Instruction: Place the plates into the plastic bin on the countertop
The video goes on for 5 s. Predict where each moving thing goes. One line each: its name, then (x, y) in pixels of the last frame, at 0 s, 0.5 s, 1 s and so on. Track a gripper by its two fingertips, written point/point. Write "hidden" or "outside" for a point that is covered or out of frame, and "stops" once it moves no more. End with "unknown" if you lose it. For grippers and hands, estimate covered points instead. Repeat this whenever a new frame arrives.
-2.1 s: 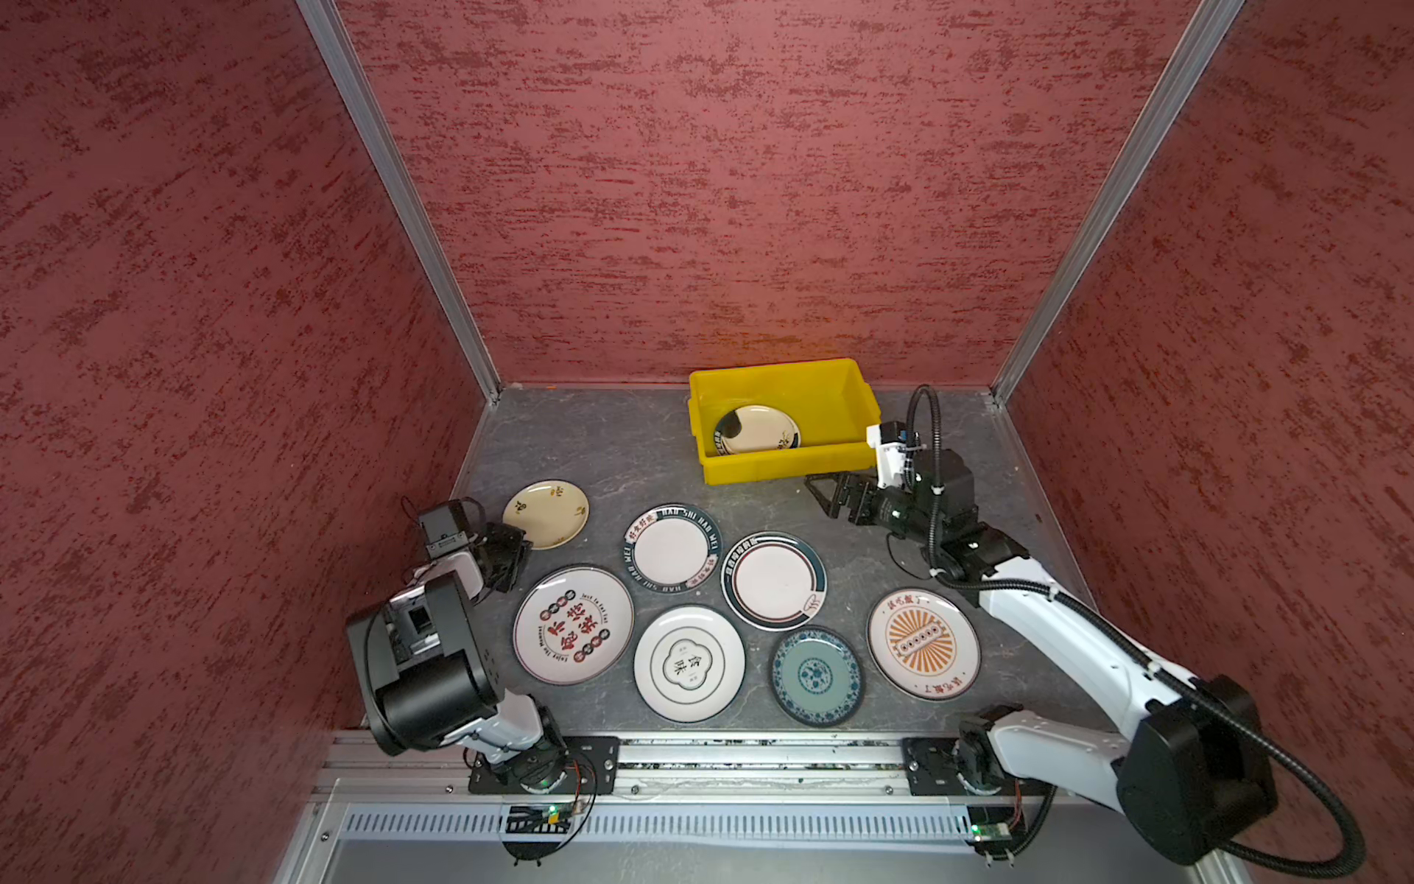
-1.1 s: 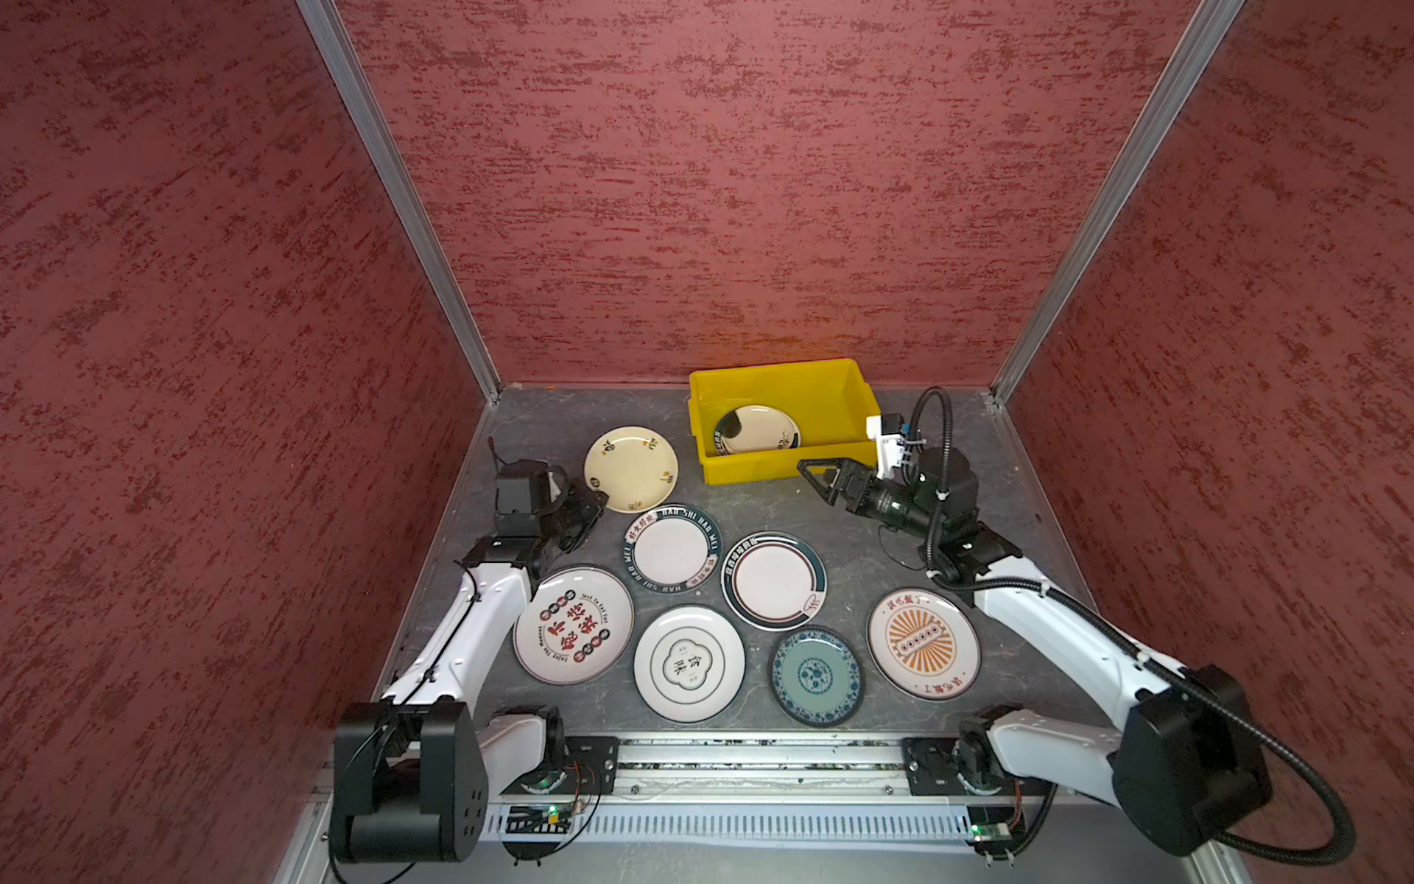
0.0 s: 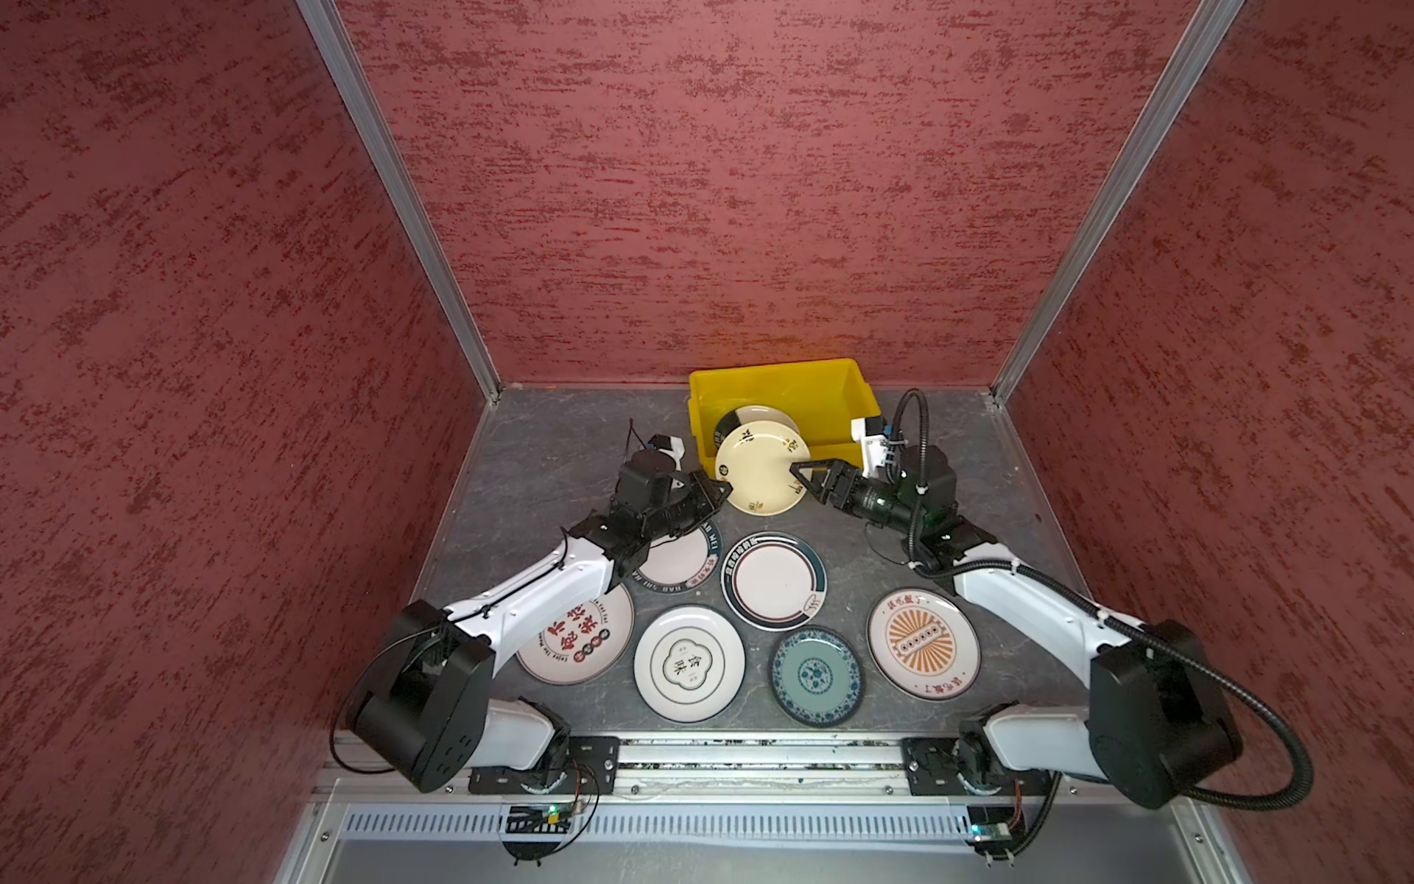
small cream plate: (762, 469) (769, 466) (771, 466) (774, 464) (775, 443) (768, 407) (763, 414) (762, 425) stops
robot's left gripper: (729, 488)/(731, 487) (734, 487)/(735, 486) (737, 488)/(738, 487) (711, 487)/(741, 468) (656, 488)/(692, 465) (640, 496)/(676, 472) (625, 505)/(663, 480) (610, 504)/(648, 478) (606, 512)/(645, 485) (575, 534)/(612, 500) (582, 550)/(615, 513)
robot's right gripper: (791, 467)/(808, 475) (798, 472)/(803, 474) (803, 475)/(804, 476) (804, 479)/(806, 480) (813, 433)/(814, 433) (801, 397)/(803, 397) (793, 413)/(795, 413) (786, 416)/(793, 416) (770, 421)/(814, 423) (800, 412)/(849, 416) (820, 475)/(865, 479)

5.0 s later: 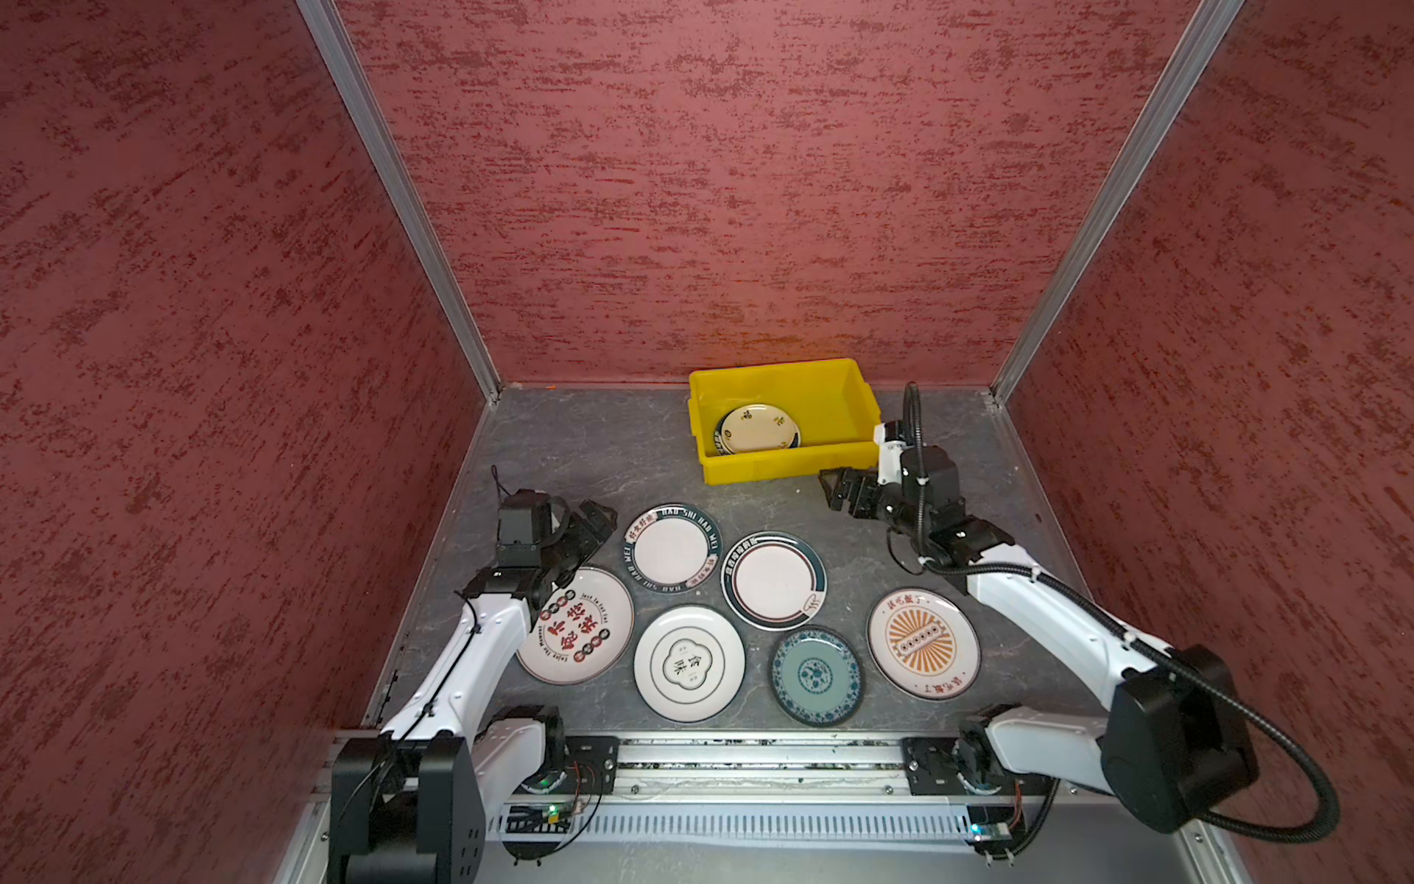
plate with lettered green rim: (672, 548) (672, 548) (672, 548) (672, 548) (672, 548) (676, 545) (680, 544) (686, 535) (692, 521) stops
robot's left gripper: (582, 550)/(615, 513) (594, 550)/(625, 514) (614, 549)/(647, 514) (616, 543)/(650, 511) (623, 544)/(655, 514) (637, 532)/(658, 511) (636, 535)/(655, 521) stops
robot's right gripper: (820, 475)/(865, 479) (809, 500)/(841, 506) (808, 496)/(839, 502) (808, 497)/(839, 503) (810, 495)/(840, 500) (811, 499)/(840, 503) (809, 504)/(841, 509) (808, 510)/(841, 515) stops

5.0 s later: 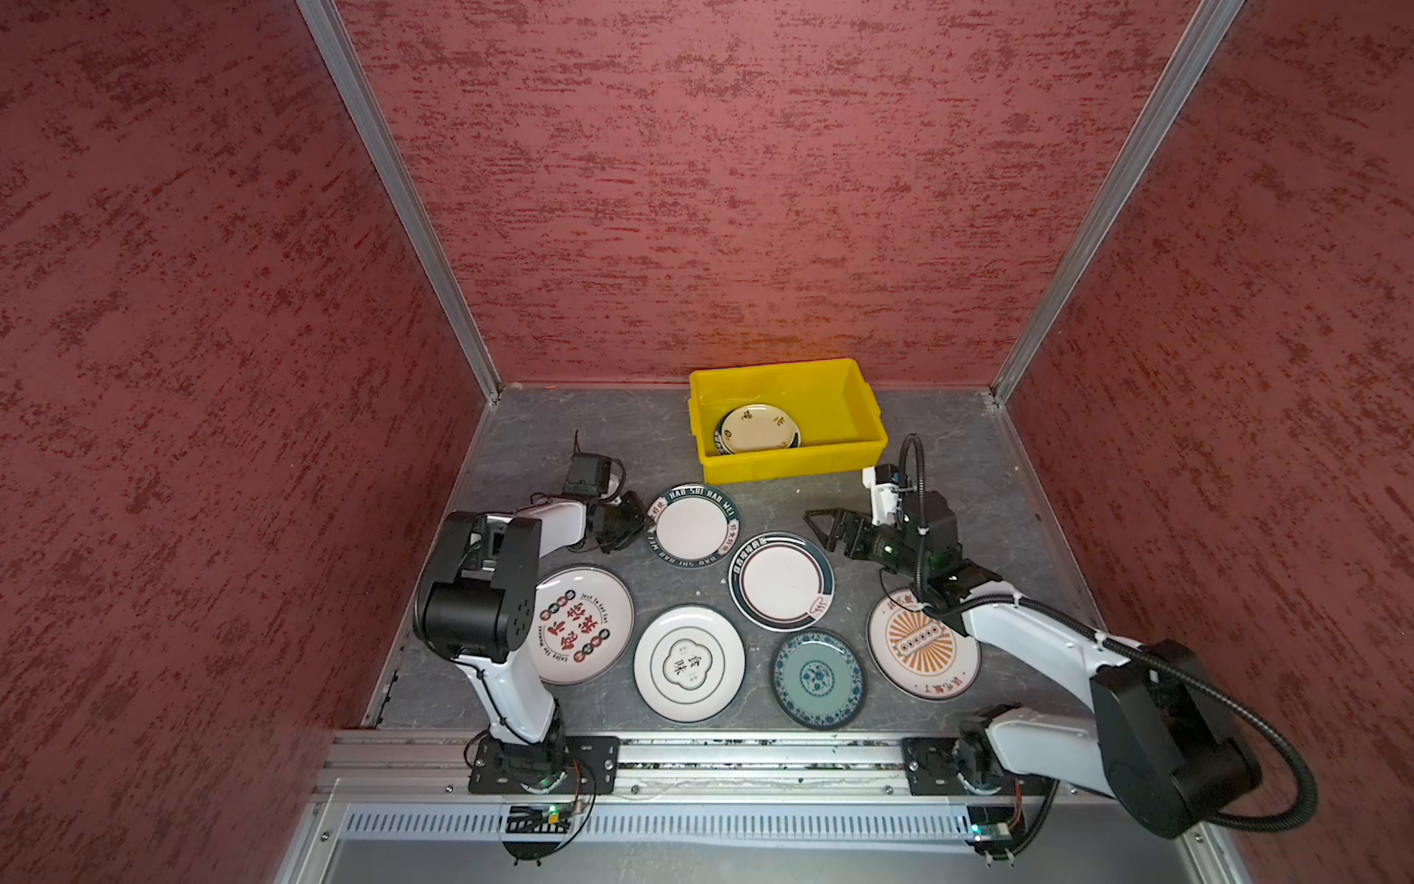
plate with lettered green rim: (694, 526) (700, 518) (701, 513) (714, 504) (747, 508) (758, 508) (762, 502) (763, 515) (770, 515) (791, 509) (788, 454)
robot's left gripper: (646, 530)/(654, 523) (659, 524)/(661, 522) (657, 523)/(659, 522) (668, 510)/(669, 509) (702, 508)/(703, 507) (713, 507)/(714, 506) (716, 508)/(718, 507) (692, 502)/(726, 481) (668, 503)/(700, 479) (644, 502)/(676, 473) (619, 511)/(650, 480)
robot's right gripper: (806, 515)/(839, 521) (806, 515)/(839, 521) (803, 515)/(836, 524) (796, 516)/(826, 526) (794, 512)/(813, 521) (799, 514)/(807, 518) (806, 512)/(807, 512) (807, 519)/(808, 520) (813, 521)/(814, 522) (832, 516)/(834, 517) (830, 459)/(831, 459)

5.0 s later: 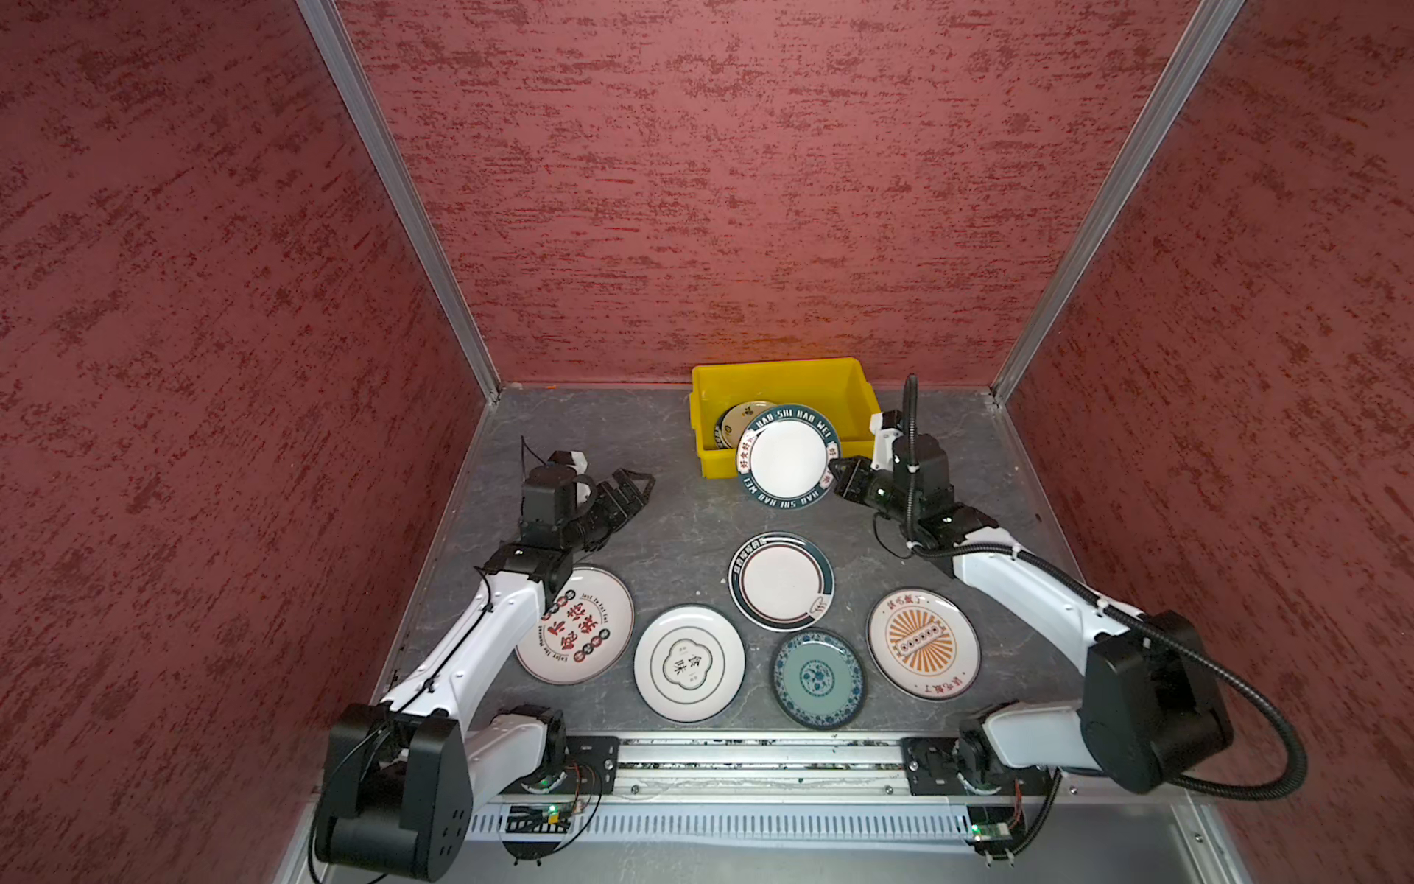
plate with lettered green rim: (789, 457) (779, 410) (771, 403) (769, 419) stops
white plate with red characters: (574, 623) (574, 623) (574, 623) (574, 623) (574, 623) (574, 623) (573, 623) (568, 626) (566, 628) (566, 622) (569, 581)
robot's left gripper: (621, 510)/(652, 479) (603, 519)/(636, 487) (585, 531)/(621, 497) (583, 533)/(619, 499) (561, 554)/(598, 513) (509, 613)/(545, 559) (509, 651)/(539, 593) (534, 652)/(558, 595) (551, 626)/(576, 573) (567, 595)/(594, 546) (589, 559)/(618, 516)
robot's right gripper: (830, 464)/(831, 464) (820, 400)/(822, 401) (806, 402)/(808, 402) (806, 408)/(813, 410) (793, 409)/(831, 418) (805, 392)/(846, 403) (815, 428)/(851, 438) stops

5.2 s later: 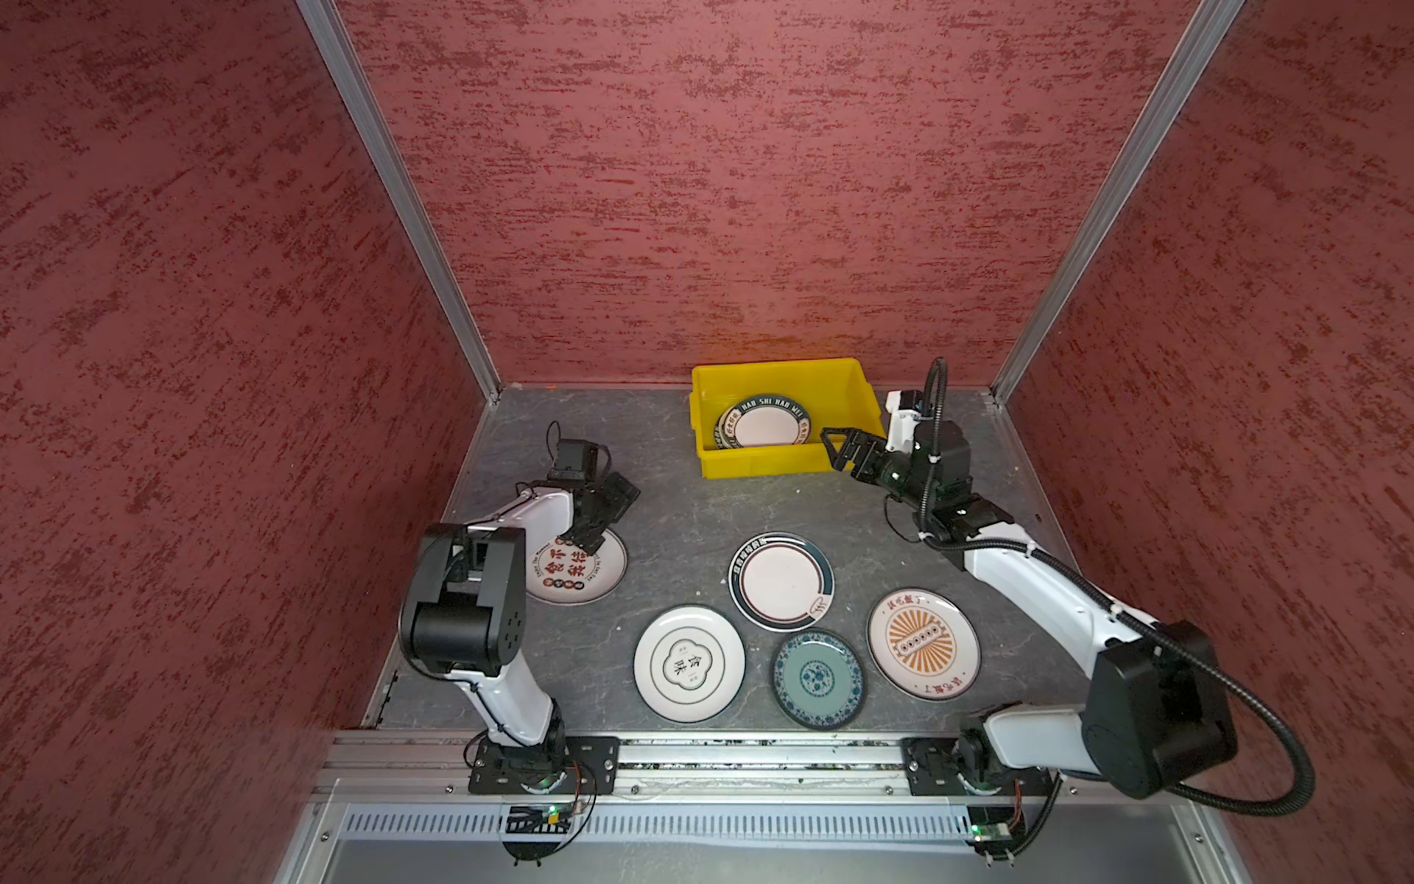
white plate with red characters: (570, 561) (574, 548) (572, 547) (572, 546) (572, 546) (573, 543) (577, 534) (583, 523) stops
robot's left gripper: (604, 537)/(635, 498) (611, 532)/(646, 497) (589, 538)/(627, 501) (536, 592)/(563, 541) (555, 609)/(573, 565) (557, 596)/(569, 563) (556, 583)/(563, 560) (561, 567)/(565, 552) (565, 558)/(566, 552) (566, 555)/(566, 552) (560, 566)/(560, 564)
robot's right gripper: (824, 431)/(862, 443) (826, 440)/(864, 452) (822, 449)/(856, 458) (820, 473)/(850, 477) (820, 475)/(851, 479) (823, 474)/(854, 479) stops

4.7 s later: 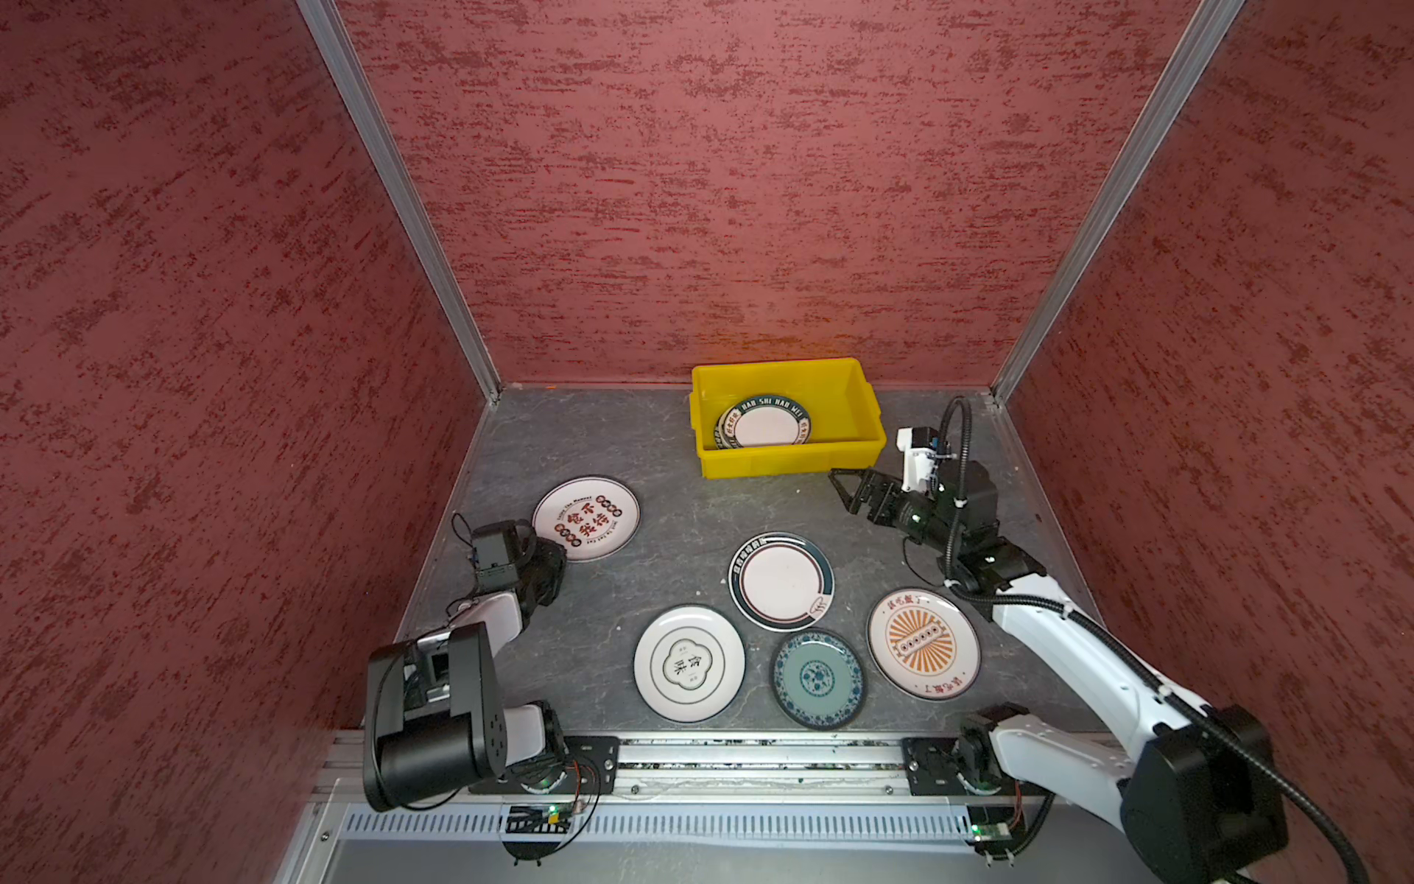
white plate with red characters: (586, 519) (590, 528) (627, 495) (677, 482) (727, 469) (757, 468) (771, 473) (781, 475) (790, 474) (800, 473) (793, 411)
robot's left gripper: (563, 555)/(564, 552) (564, 561)/(564, 558) (594, 524)/(595, 521) (627, 503)/(629, 501) (686, 499)/(688, 497) (711, 487)/(713, 485) (727, 491)/(729, 490) (708, 493)/(739, 471) (665, 484)/(696, 459) (640, 483)/(671, 457) (627, 487)/(662, 463)
robot's right gripper: (831, 473)/(866, 482) (829, 475)/(863, 484) (828, 477)/(859, 488) (821, 475)/(847, 488) (813, 475)/(837, 490) (817, 481)/(830, 490) (823, 483)/(824, 484) (825, 492)/(826, 493) (833, 502)/(834, 503) (848, 481)/(849, 481) (838, 415)/(840, 415)

